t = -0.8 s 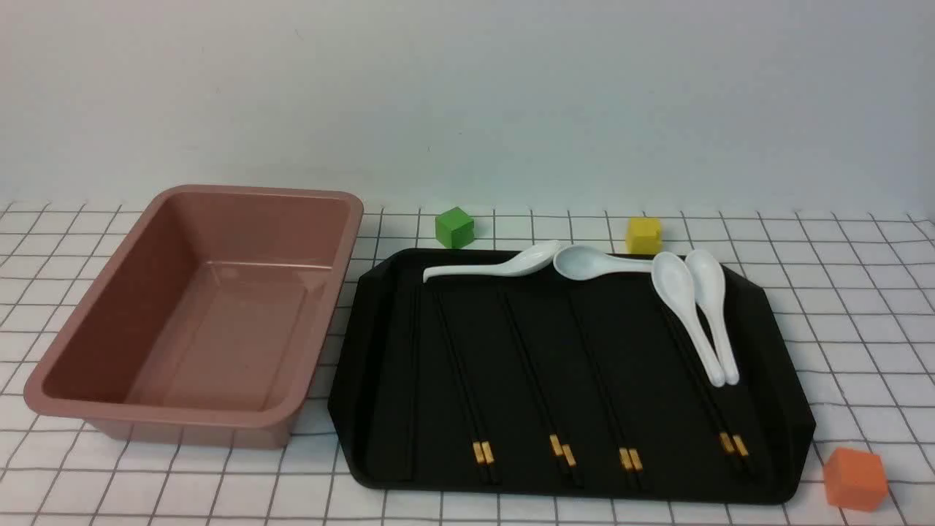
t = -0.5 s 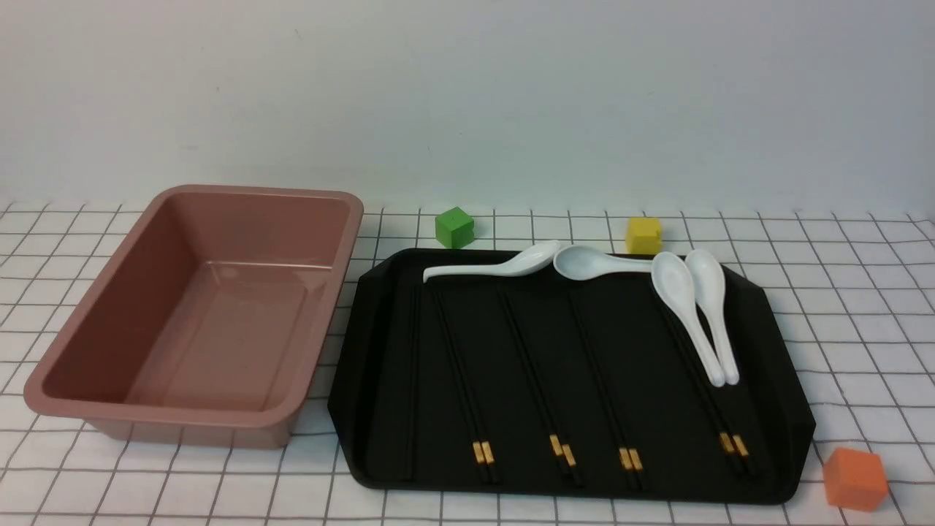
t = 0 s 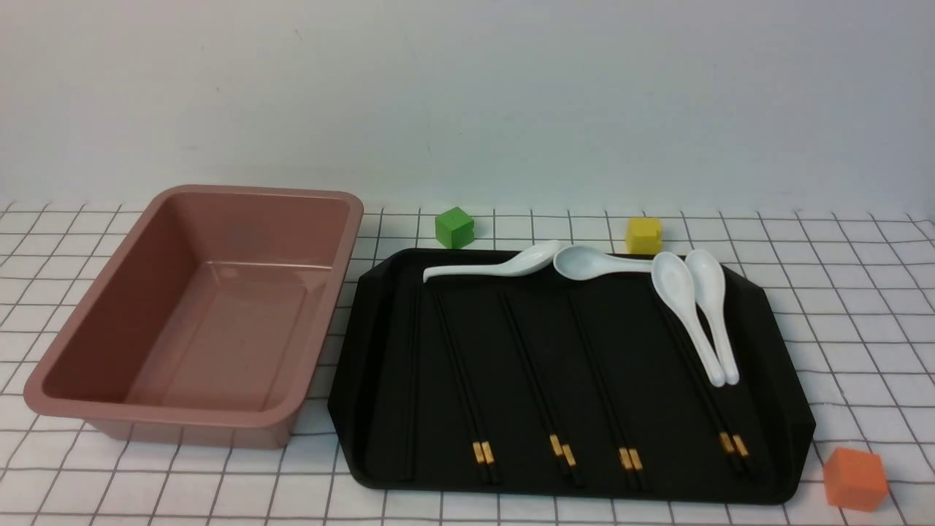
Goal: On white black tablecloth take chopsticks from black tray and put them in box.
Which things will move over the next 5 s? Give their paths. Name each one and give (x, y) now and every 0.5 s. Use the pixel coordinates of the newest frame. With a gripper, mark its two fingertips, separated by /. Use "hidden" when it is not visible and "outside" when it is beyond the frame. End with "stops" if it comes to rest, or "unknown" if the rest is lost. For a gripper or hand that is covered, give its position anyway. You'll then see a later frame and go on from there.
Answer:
plain black chopstick pair: (412, 381) (412, 381) (412, 381) (412, 381) (412, 381) (412, 381) (412, 381) (412, 381) (283, 319) (191, 299) (204, 340)
robot's left gripper: outside outside outside (13, 443)/(5, 432) (257, 520)/(257, 520) (377, 419)/(399, 413) (399, 418)/(434, 416) (395, 435)/(424, 436) (391, 291)/(403, 289) (163, 323)/(176, 320) (156, 318)/(174, 316)

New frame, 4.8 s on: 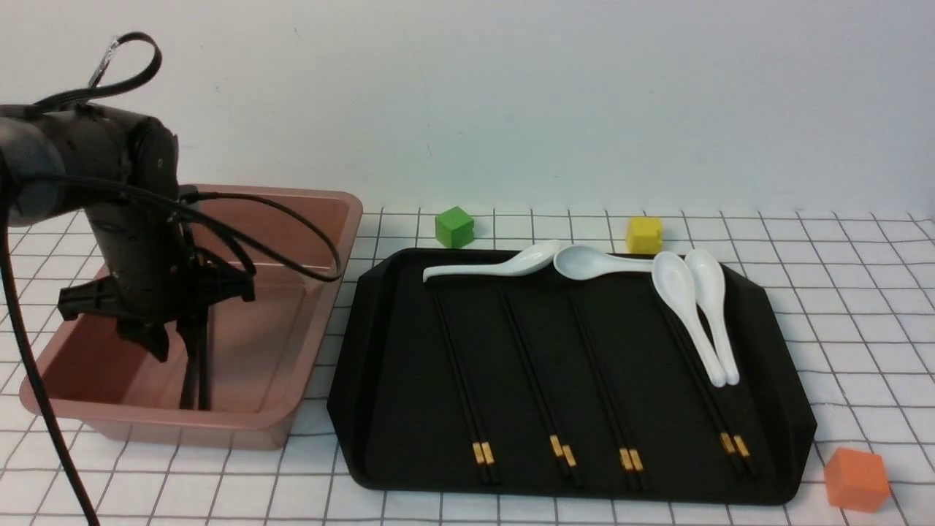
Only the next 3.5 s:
robot's left gripper: (167, 353)/(193, 350) (111, 285)/(111, 285) (26, 392)/(26, 392) outside outside outside stops

